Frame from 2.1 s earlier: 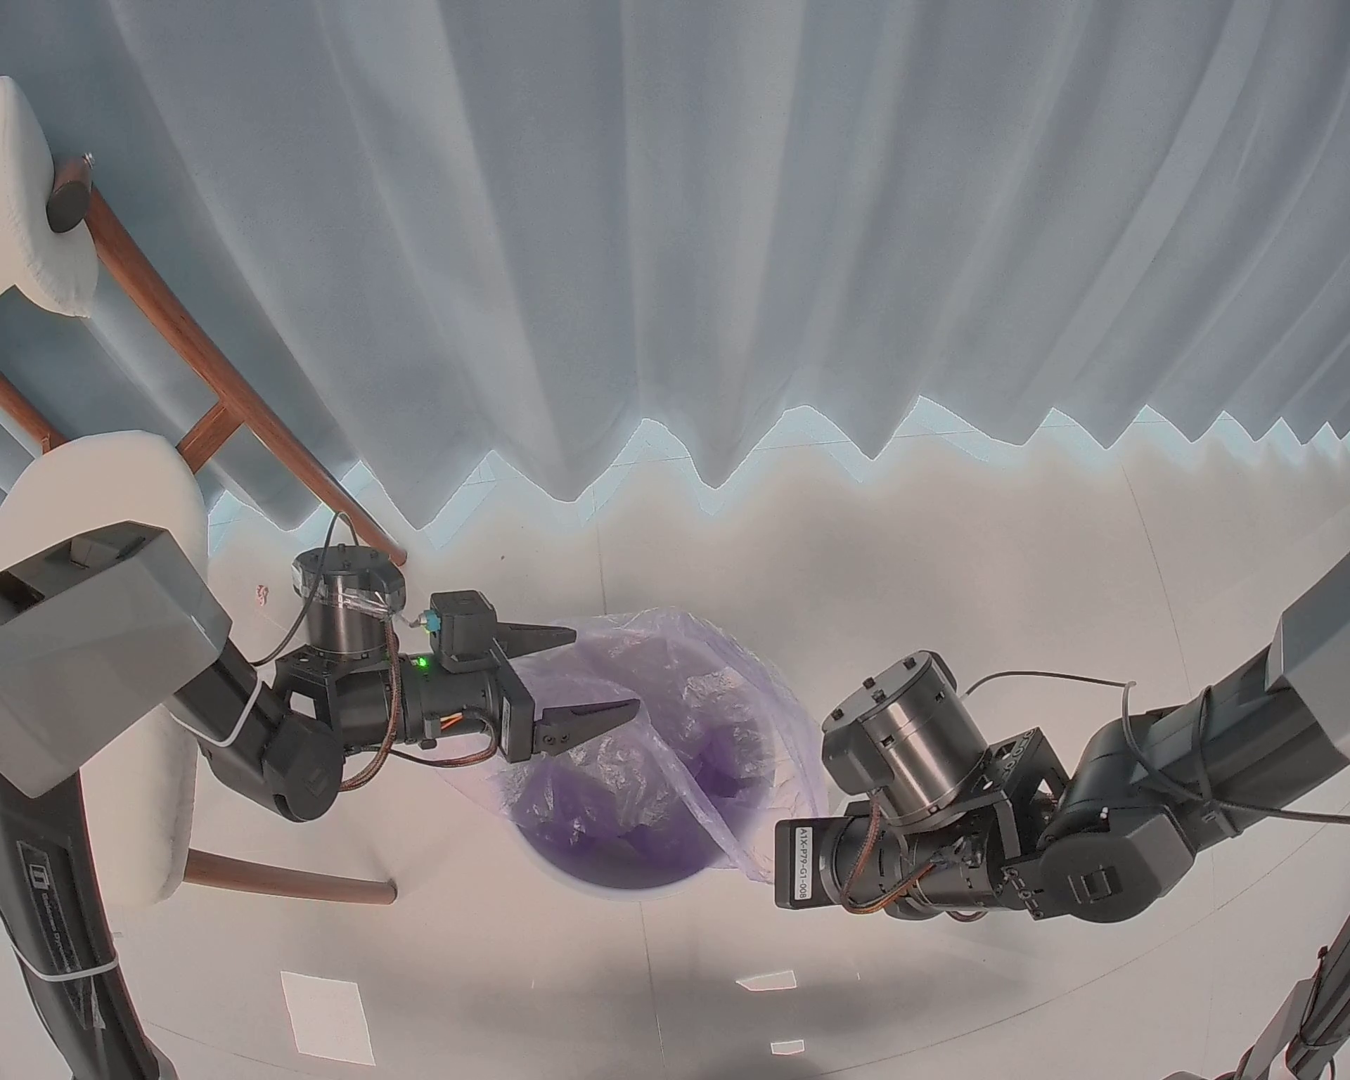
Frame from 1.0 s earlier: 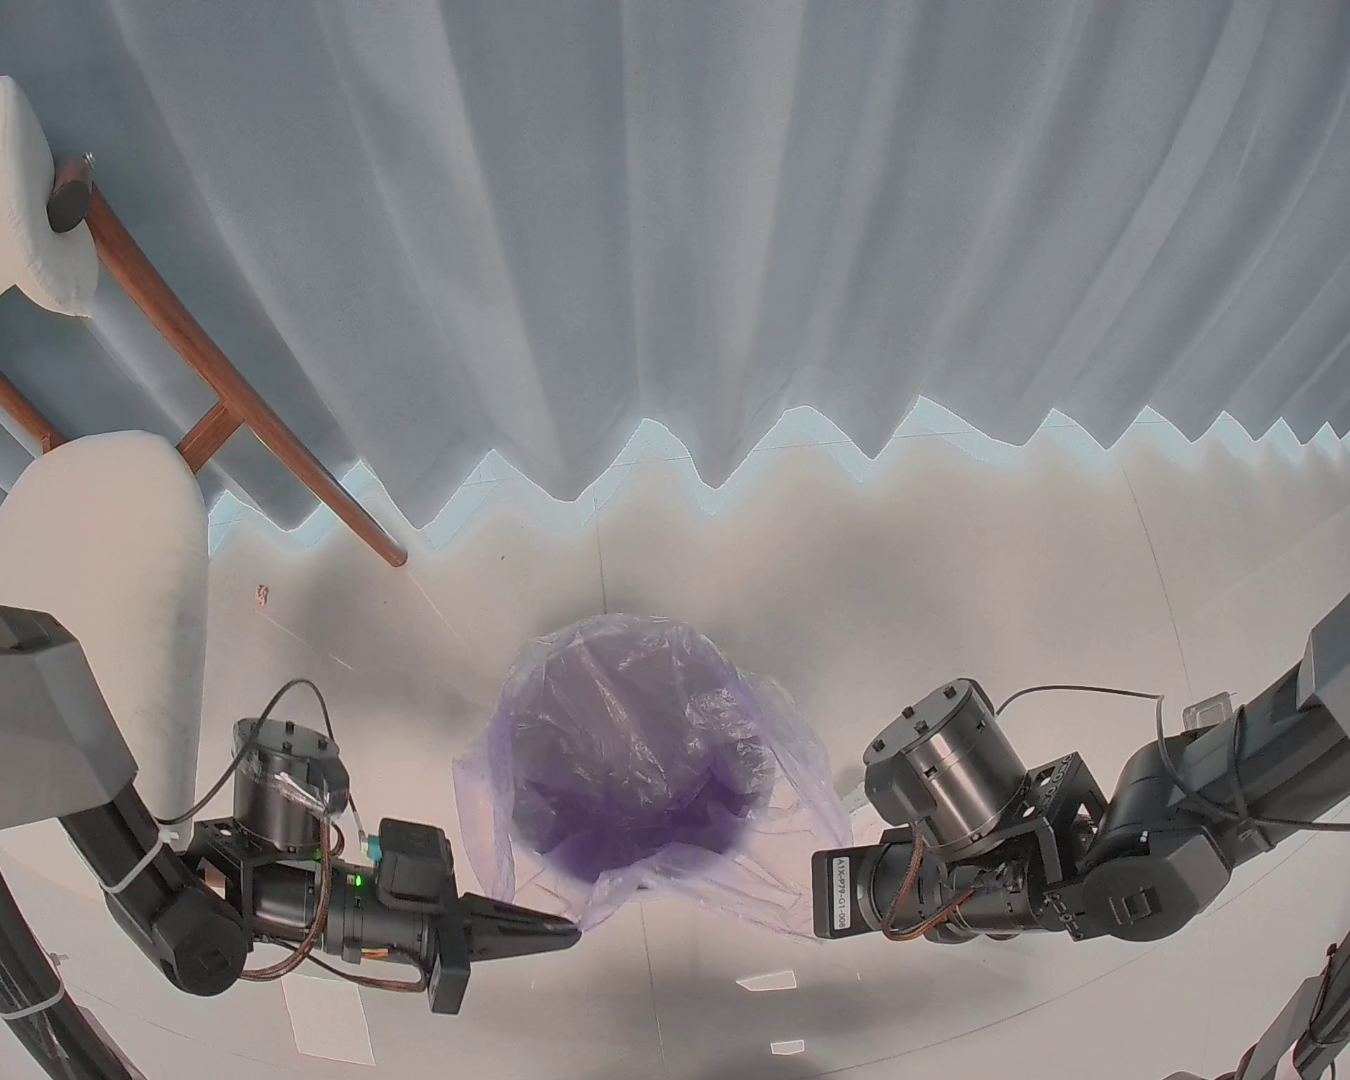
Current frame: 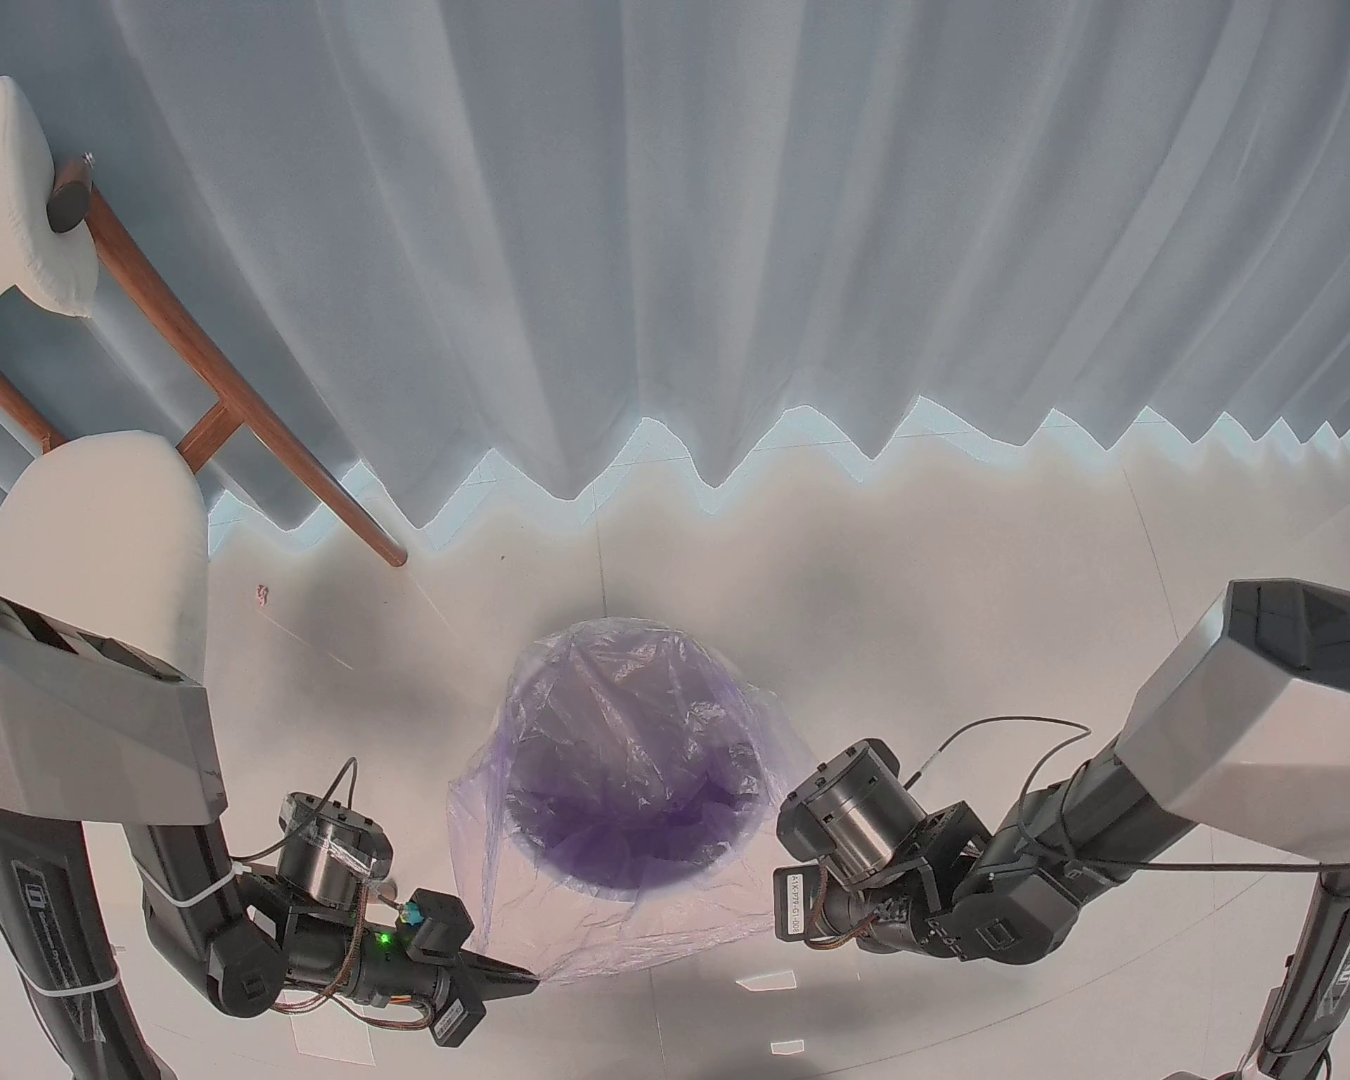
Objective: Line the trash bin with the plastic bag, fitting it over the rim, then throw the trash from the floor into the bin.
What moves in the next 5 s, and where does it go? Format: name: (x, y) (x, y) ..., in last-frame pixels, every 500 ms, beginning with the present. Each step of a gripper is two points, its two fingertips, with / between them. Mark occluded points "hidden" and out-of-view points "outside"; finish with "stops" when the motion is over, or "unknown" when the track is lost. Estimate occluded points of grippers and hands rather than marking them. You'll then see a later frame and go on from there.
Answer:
robot's left gripper: (531, 977)/(534, 981) (519, 955)/(522, 959) (500, 930)/(540, 987) (448, 884)/(525, 969) (358, 829)/(443, 896) (295, 831)/(373, 863) (336, 746)/(447, 778) (402, 732)/(512, 772) (425, 731)/(522, 764) (463, 735)/(468, 736) (429, 729)/(434, 730)
robot's right gripper: (806, 894)/(812, 893) (806, 870)/(812, 870) (762, 869)/(865, 864) (781, 860)/(896, 856) (812, 815)/(925, 819) (885, 778)/(988, 794) (931, 755)/(1031, 765) (952, 757)/(1050, 766) (953, 733)/(1049, 747) (955, 737)/(1051, 751) (958, 751)/(1054, 762)

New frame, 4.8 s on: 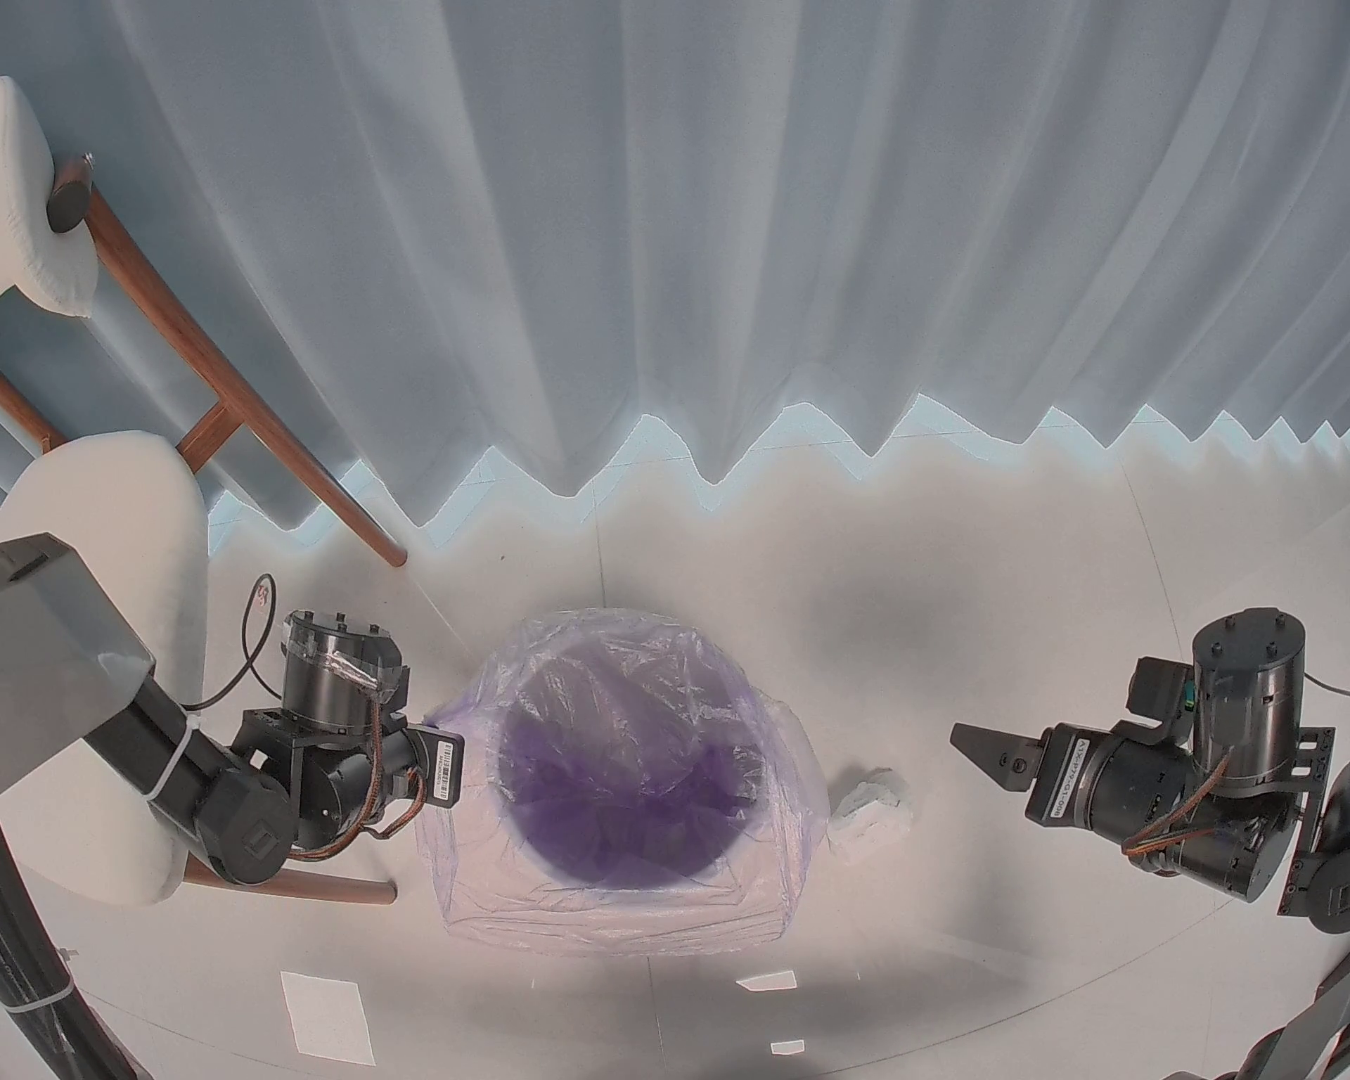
purple plastic bag: (624, 785) (627, 781) (622, 774) (621, 776) (623, 776) (634, 756) (640, 739) (636, 744) (639, 774) (638, 794) (637, 795)
round dark trash bin: (631, 764) (631, 762) (629, 757) (629, 759) (630, 759) (631, 759) (631, 759) (631, 760) (633, 782) (634, 795) (633, 793)
robot's left gripper: (428, 728)/(433, 729) (454, 714)/(459, 715) (465, 694)/(470, 695) (450, 703)/(455, 704) (451, 708)/(456, 708) (446, 700)/(451, 699) (464, 699)/(469, 697) (469, 695)/(473, 692) (463, 729)/(466, 725) (465, 743)/(468, 739) (442, 789)/(503, 709)
robot's right gripper: (956, 742)/(1052, 755) (961, 787)/(1060, 782) (852, 759)/(964, 739) (772, 782)/(886, 760) (744, 783)/(849, 765) (855, 726)/(861, 726) (863, 665)/(869, 666) (847, 690)/(852, 691) (850, 730)/(855, 732) (845, 761)/(850, 764) (811, 744)/(876, 787)

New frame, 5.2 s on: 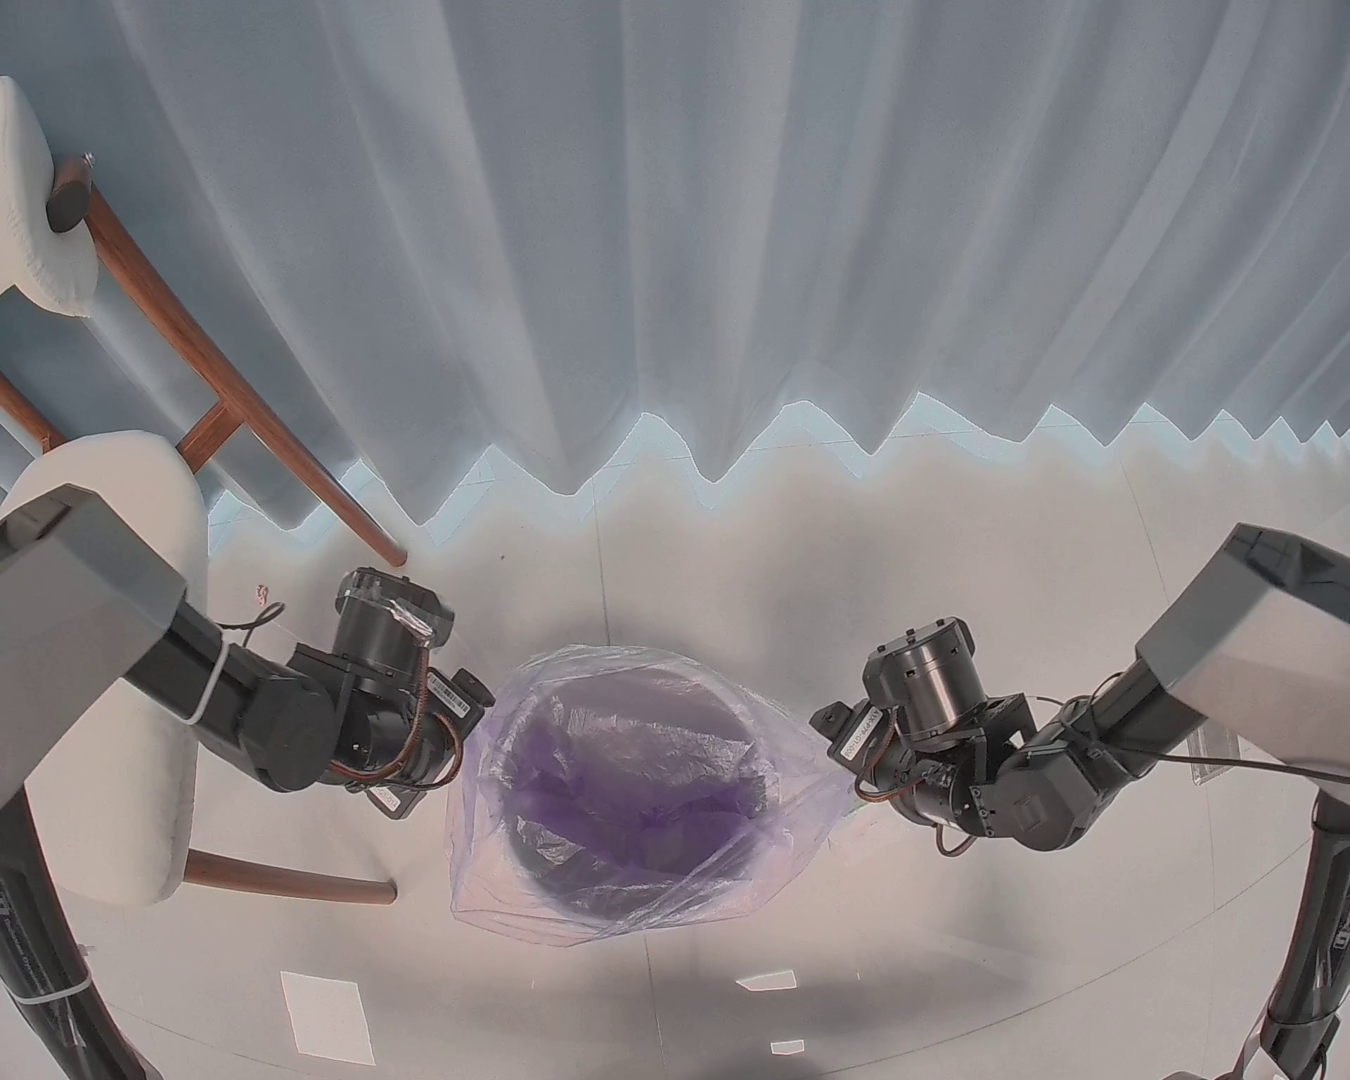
purple plastic bag: (639, 793) (639, 793) (639, 793) (639, 799) (640, 803) (641, 806) (641, 765) (641, 725) (641, 700) stops
round dark trash bin: (633, 791) (633, 791) (633, 791) (633, 793) (633, 793) (633, 793) (633, 754) (633, 715) (633, 691) stops
robot's left gripper: (426, 784)/(489, 700) (389, 851)/(464, 768) (421, 920)/(506, 849) (408, 965)/(496, 904) (407, 984)/(497, 930) (400, 987)/(487, 934) (415, 951)/(493, 888) (412, 932)/(487, 865) (433, 861)/(503, 781) (450, 891)/(524, 819) (452, 904)/(524, 835)
robot's right gripper: (817, 729)/(899, 787) (781, 795)/(878, 844) (746, 796)/(845, 844) (742, 873)/(848, 910) (748, 946)/(858, 977) (744, 936)/(850, 973) (742, 928)/(848, 967) (739, 904)/(844, 948) (705, 781)/(809, 840) (738, 785)/(834, 841) (757, 819)/(850, 871)

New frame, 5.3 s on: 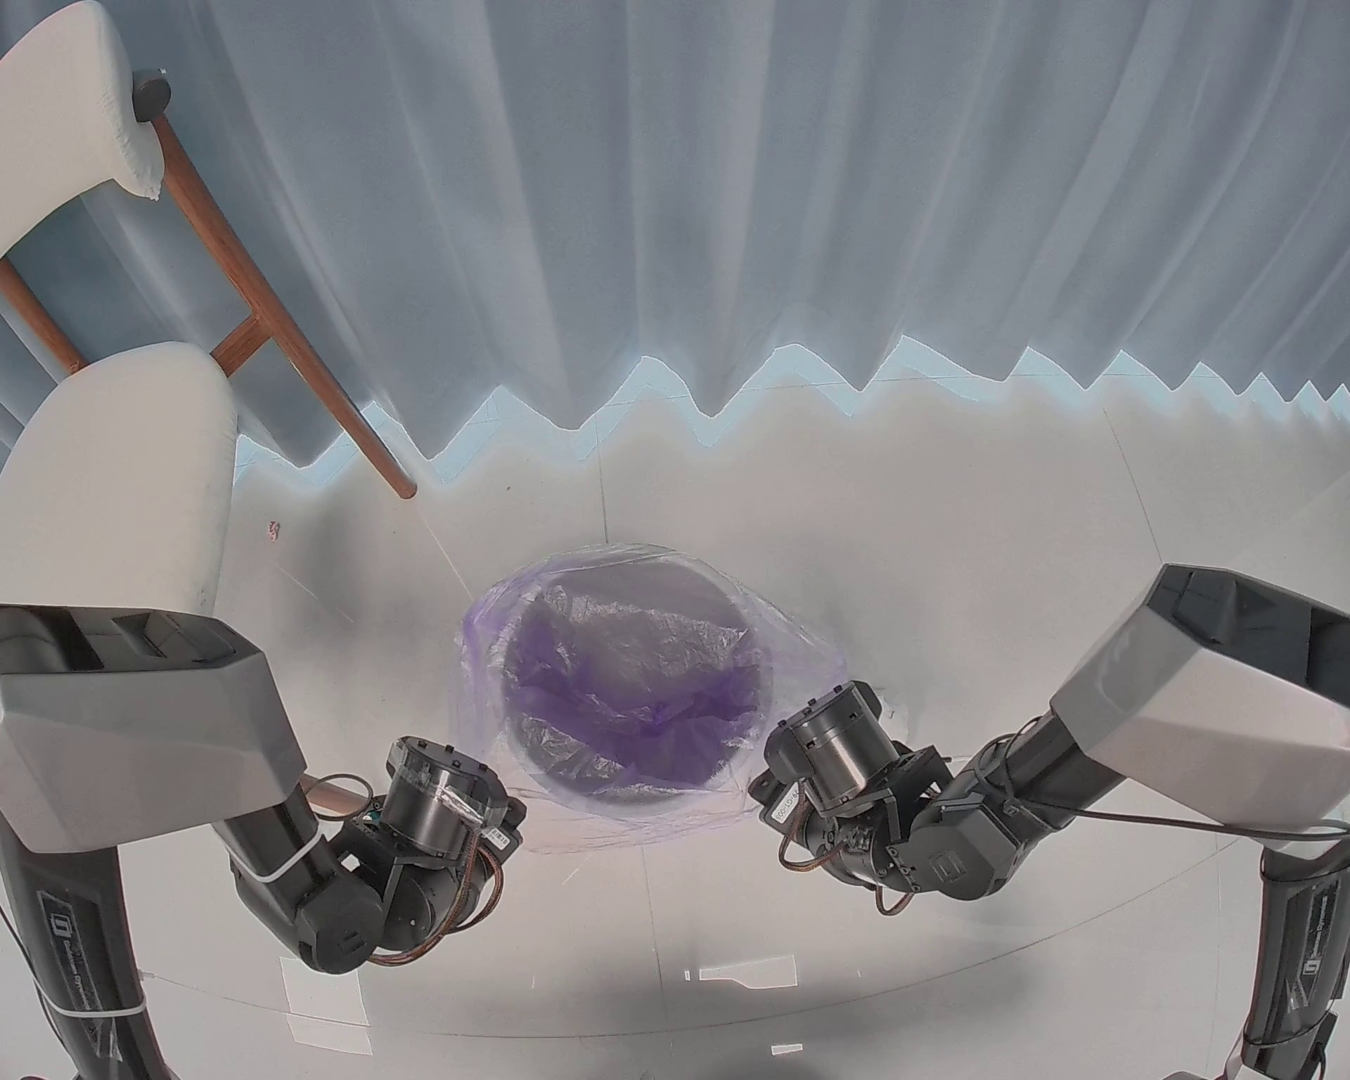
robot's left gripper: (455, 881)/(518, 807) (444, 863)/(500, 789) (450, 865)/(508, 793) (444, 868)/(509, 804) (431, 868)/(502, 799) (415, 805)/(478, 712) (427, 574)/(435, 417) (411, 561)/(476, 499) (424, 555)/(524, 533) (427, 607)/(523, 593) (420, 600)/(513, 583)
robot's right gripper: (757, 796)/(843, 854) (772, 792)/(852, 849) (782, 779)/(859, 833) (794, 772)/(870, 824) (810, 775)/(889, 830) (813, 684)/(899, 771) (874, 514)/(925, 675) (981, 422)/(988, 616) (1047, 454)/(1040, 652) (1076, 476)/(1063, 673) (1075, 497)/(1063, 690)

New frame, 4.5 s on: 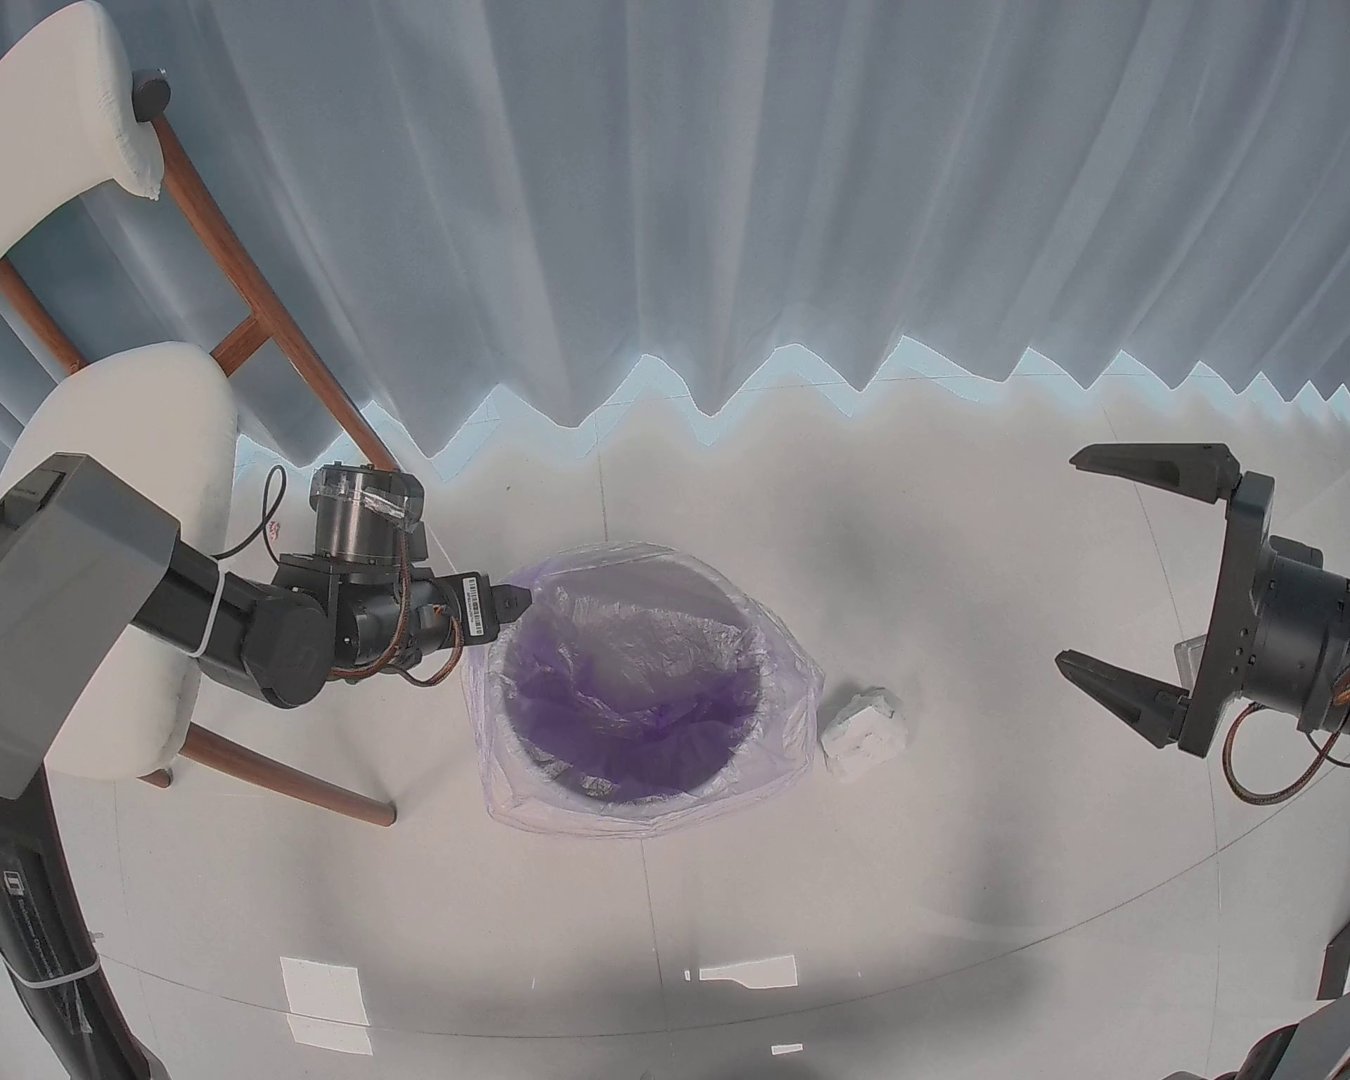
robot's left gripper: (427, 607)/(523, 593) (420, 600)/(513, 583) (419, 600)/(508, 583) (426, 623)/(511, 603) (436, 647)/(517, 626) (417, 605)/(499, 579) (394, 466)/(488, 422) (347, 419)/(458, 366) (291, 426)/(403, 382) (274, 451)/(387, 429) (246, 486)/(357, 467)
robot's right gripper: (1076, 476)/(1063, 673) (1075, 497)/(1063, 690) (1082, 512)/(1070, 699) (1082, 536)/(1073, 716) (1076, 557)/(1069, 732) (1067, 614)/(1074, 767) (1052, 628)/(1067, 770) (942, 659)/(996, 752) (870, 706)/(941, 738) (832, 693)/(901, 692) (801, 656)/(870, 656)

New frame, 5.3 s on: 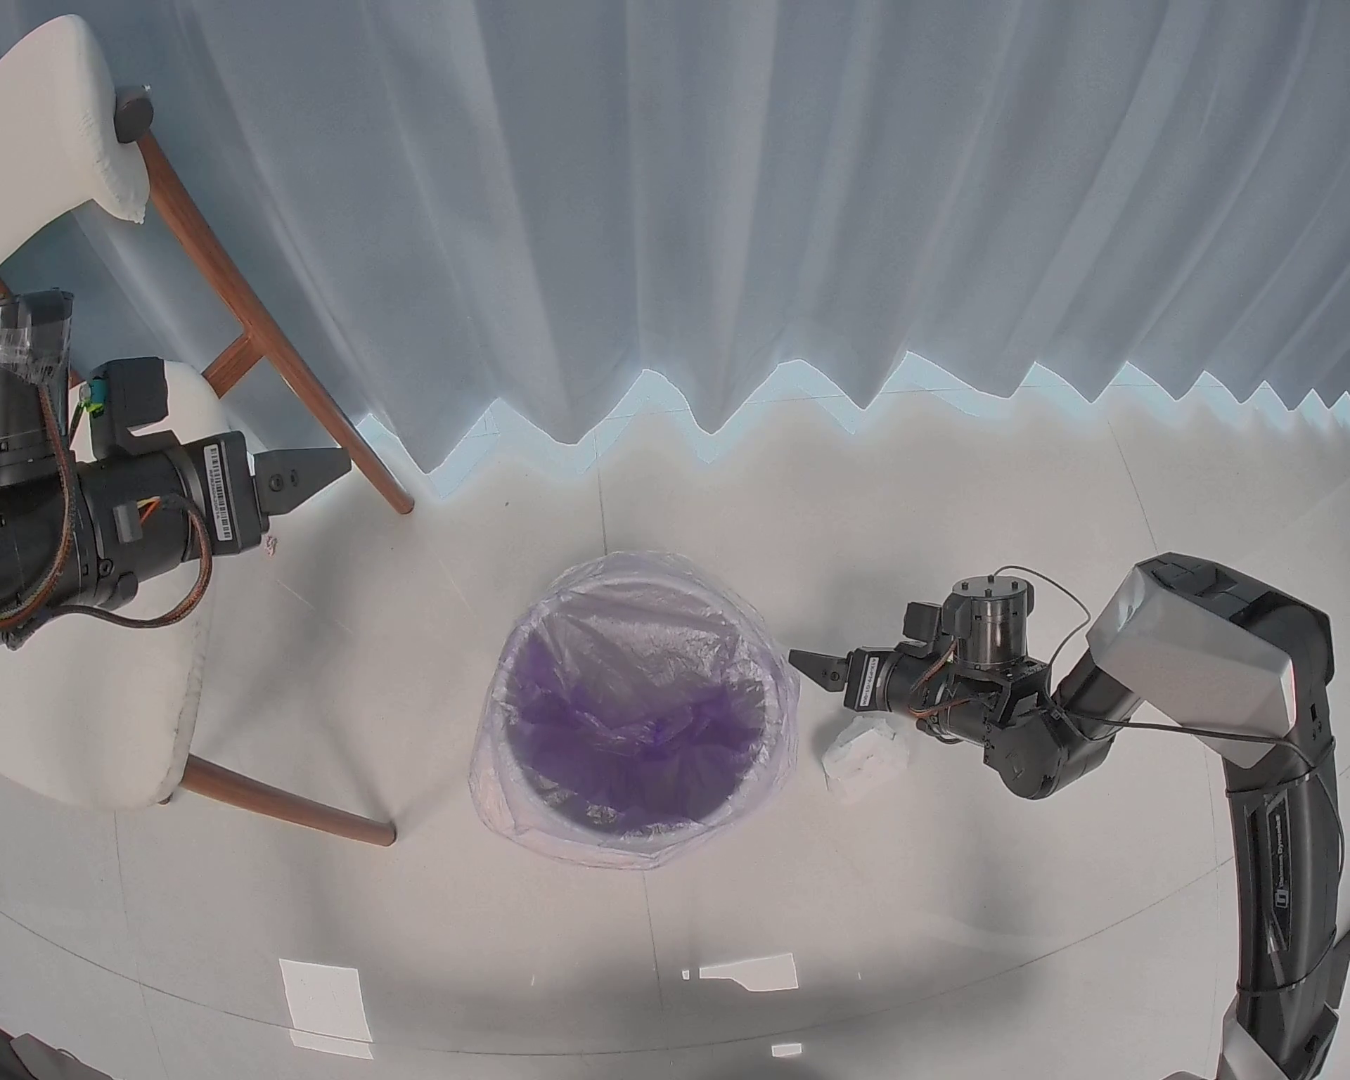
robot's left gripper: (232, 477)/(342, 455) (247, 506)/(359, 491) (252, 521)/(365, 511) (239, 521)/(352, 510) (213, 545)/(324, 537) (191, 552)/(300, 544) (176, 542)/(283, 532) (187, 531)/(291, 519) (291, 737)/(397, 751) (426, 806)/(526, 785) (509, 880)/(600, 820)
robot's right gripper: (793, 662)/(862, 661) (798, 690)/(868, 687) (776, 708)/(846, 700) (765, 689)/(836, 685) (763, 681)/(835, 681) (771, 699)/(845, 699) (807, 633)/(879, 665) (916, 670)/(991, 718) (999, 757)/(1073, 787) (1004, 779)/(1077, 803) (995, 785)/(1070, 806)

